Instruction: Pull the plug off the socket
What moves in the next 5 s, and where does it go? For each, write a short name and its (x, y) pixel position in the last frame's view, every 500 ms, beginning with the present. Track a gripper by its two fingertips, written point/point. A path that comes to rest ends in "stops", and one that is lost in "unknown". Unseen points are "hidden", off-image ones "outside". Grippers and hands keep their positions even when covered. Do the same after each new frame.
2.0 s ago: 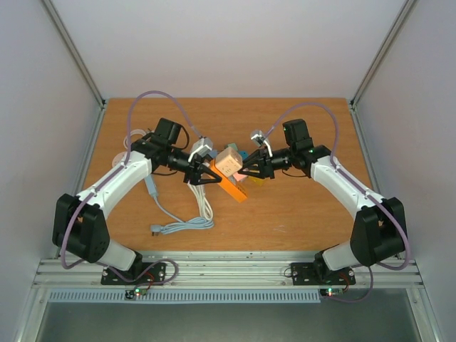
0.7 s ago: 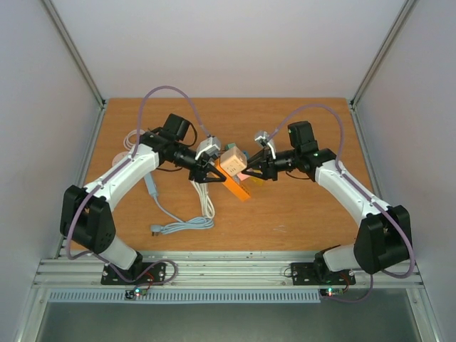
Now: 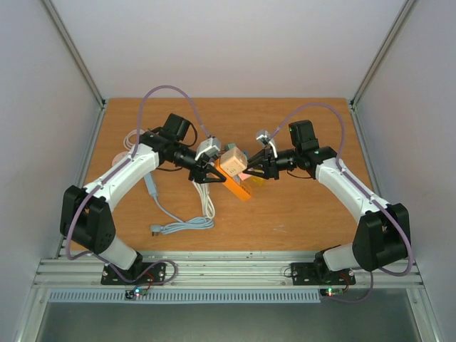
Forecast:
orange power strip: (232, 180) (221, 188) (216, 190) (213, 191) (213, 193) (213, 193) (216, 197) (218, 200) stops
small pale pink plug: (244, 175) (254, 159) (257, 141) (257, 142) (256, 146) (260, 149) hidden hidden (260, 148) stops
beige cube plug adapter: (234, 162) (224, 170) (220, 172) (216, 173) (216, 175) (217, 176) (220, 180) (222, 183) stops
robot's left gripper: (226, 168)/(225, 179) (217, 176)/(218, 185) (212, 178)/(213, 187) (209, 179)/(209, 189) (209, 181)/(209, 190) (209, 182)/(209, 191) (214, 187)/(213, 197) stops
robot's right gripper: (244, 171)/(244, 165) (254, 161)/(255, 154) (255, 140)/(258, 136) (252, 138)/(256, 136) (254, 144)/(257, 143) (257, 148)/(269, 144) (257, 137)/(268, 121) (237, 180)/(236, 156) (232, 195)/(227, 169) (229, 197)/(225, 175) (226, 196)/(224, 181)

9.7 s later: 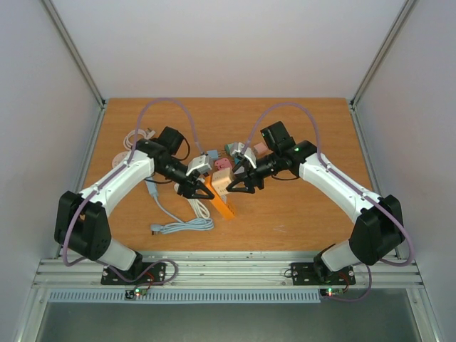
orange power strip: (219, 198) (221, 198) (222, 197) (223, 196) (214, 196) (200, 173) (190, 157) hidden hidden (170, 144) (173, 142)
beige cube plug adapter: (224, 182) (225, 182) (227, 181) (230, 178) (241, 168) (264, 158) (280, 152) (280, 153) (279, 157) stops
robot's left gripper: (216, 185)/(214, 196) (217, 186)/(215, 197) (219, 186)/(216, 197) (220, 183)/(218, 194) (214, 186)/(213, 196) (201, 164)/(205, 174) (178, 145)/(188, 152) (166, 137)/(178, 143) (163, 137)/(176, 143) (157, 154)/(179, 163) (162, 149)/(184, 158)
robot's right gripper: (230, 192)/(227, 176) (232, 191)/(229, 176) (233, 190)/(231, 175) (235, 189)/(234, 174) (244, 176)/(245, 162) (272, 154)/(281, 148) (278, 158)/(287, 155) (278, 158)/(287, 156) (277, 161)/(286, 159) stops

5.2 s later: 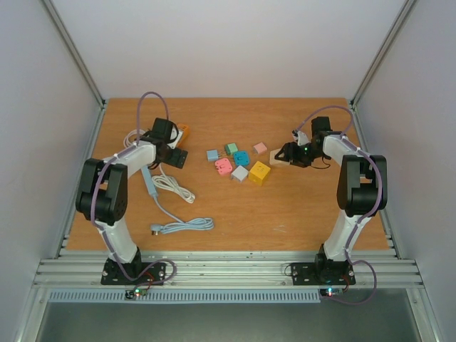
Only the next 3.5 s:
robot's left gripper: (163, 150)/(184, 159) (155, 137)/(178, 146) (143, 127)/(168, 137) (144, 139)/(168, 150) (142, 143)/(166, 153) (144, 147)/(166, 158) (156, 164)/(172, 183) (158, 184)/(173, 209)
robot's right gripper: (276, 161)/(285, 159) (276, 159)/(287, 158) (278, 158)/(295, 155) (277, 158)/(295, 150) (282, 160)/(289, 158) (279, 157)/(297, 145) (289, 181)/(307, 156) (293, 222)/(312, 192)

